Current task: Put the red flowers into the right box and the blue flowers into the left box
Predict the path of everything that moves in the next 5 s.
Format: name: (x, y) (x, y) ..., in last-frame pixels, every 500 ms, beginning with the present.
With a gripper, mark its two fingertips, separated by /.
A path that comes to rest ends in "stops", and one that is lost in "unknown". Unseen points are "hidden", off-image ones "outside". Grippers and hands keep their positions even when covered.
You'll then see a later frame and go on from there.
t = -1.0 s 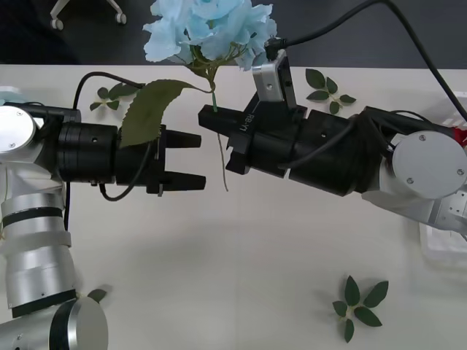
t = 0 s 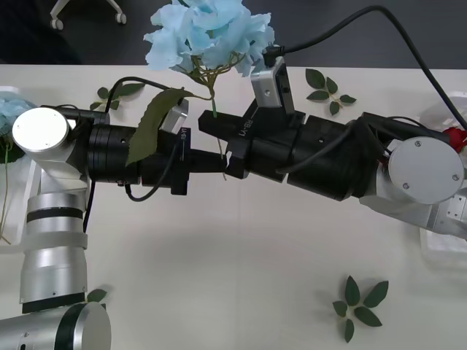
blue hydrangea flower: (204, 66) (199, 59) (195, 55) (102, 73) (23, 76) (25, 116) (46, 166) (45, 171) (44, 176) stops
robot's left gripper: (226, 163)/(226, 162) (226, 163)/(226, 162) (226, 162)/(226, 161) (167, 174)/(167, 174) (63, 181)/(62, 181) outside outside outside outside (12, 197)/outside outside
robot's right gripper: (200, 117)/(200, 117) (199, 117)/(204, 111) (186, 130)/(216, 96) (233, 124)/(259, 94) (330, 108)/(342, 91) (405, 118)/(415, 109) (385, 145)/(408, 141) (358, 168)/(389, 163) (363, 166)/(395, 161) (365, 159)/(398, 155) (374, 154)/(407, 152)

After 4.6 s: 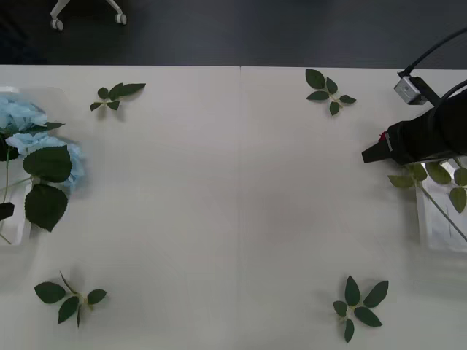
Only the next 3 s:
robot's left gripper: (7, 207)/outside outside (4, 210)/outside (13, 183)/(11, 141) (30, 176)/(30, 133) stops
robot's right gripper: (367, 156)/(399, 153) (374, 154)/(407, 153) (376, 152)/(412, 154) (376, 152)/(412, 154) (389, 171)/(401, 146) (397, 213)/(390, 166) (377, 212)/(374, 165)

